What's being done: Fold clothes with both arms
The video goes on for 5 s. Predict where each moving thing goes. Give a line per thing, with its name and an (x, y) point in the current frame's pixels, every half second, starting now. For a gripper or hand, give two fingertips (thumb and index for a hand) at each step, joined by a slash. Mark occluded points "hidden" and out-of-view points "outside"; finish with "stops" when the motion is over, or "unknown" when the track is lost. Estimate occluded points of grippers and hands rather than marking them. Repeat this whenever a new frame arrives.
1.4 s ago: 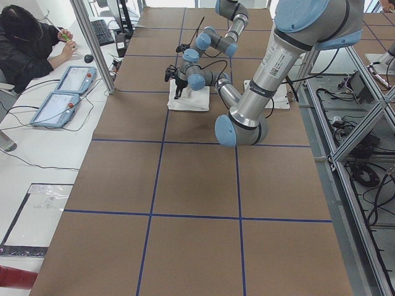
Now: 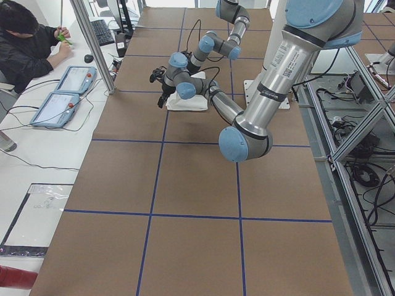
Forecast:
human hand on the left: (60, 31)/(66, 34) outside outside outside outside (45, 58)/(47, 57) (43, 57)/(46, 56) (41, 55)/(44, 54) stops
human hand on the right: (64, 42)/(69, 43) (66, 40)/(71, 41) (68, 39)/(73, 40) (68, 42)/(73, 43) (66, 51)/(70, 53) (63, 59)/(67, 62) (63, 60)/(67, 63) (62, 61)/(67, 63) stops
robot's left gripper: (160, 107)/(168, 97) (160, 107)/(167, 97) (161, 107)/(168, 97) (166, 106)/(171, 95) (181, 107)/(185, 96) (175, 107)/(178, 98) (143, 117)/(146, 108) (123, 116)/(128, 107) (134, 113)/(142, 103) (139, 137)/(152, 126) (150, 192)/(161, 174)
robot's right gripper: (180, 86)/(186, 79) (180, 89)/(184, 81) (161, 79)/(165, 69) (152, 71)/(156, 62) (155, 68)/(159, 60) (156, 67)/(160, 59) (157, 68)/(161, 59) (157, 67)/(161, 59) (163, 51)/(165, 43) (175, 23)/(174, 16) (192, 10)/(191, 4)

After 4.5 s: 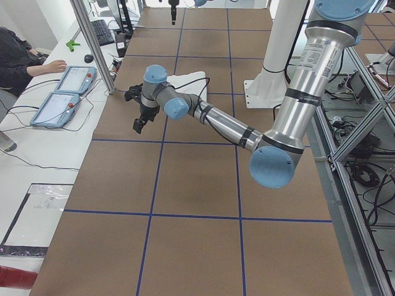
human hand on the left: (41, 55)/(44, 54) (39, 55)/(43, 54) (39, 52)/(44, 51) (39, 48)/(45, 48) (34, 44)/(40, 46) (29, 40)/(34, 44) stops
human hand on the right: (62, 61)/(67, 64) (60, 61)/(65, 63) (50, 55)/(55, 57) (40, 48)/(45, 50) (33, 44)/(38, 45) (27, 40)/(32, 41) stops
robot's left gripper: (139, 133)/(151, 122) (149, 187)/(160, 170) (159, 211)/(166, 190) (172, 216)/(178, 195) (177, 215)/(182, 193) (177, 215)/(183, 193) (177, 214)/(182, 192) (176, 214)/(182, 192) (178, 215)/(183, 193) (180, 218)/(185, 196) (181, 223)/(186, 201)
robot's right gripper: (174, 25)/(173, 18) (190, 11)/(189, 5) (202, 7)/(202, 1) (205, 6)/outside (205, 5)/outside (205, 5)/outside (205, 5)/outside stops

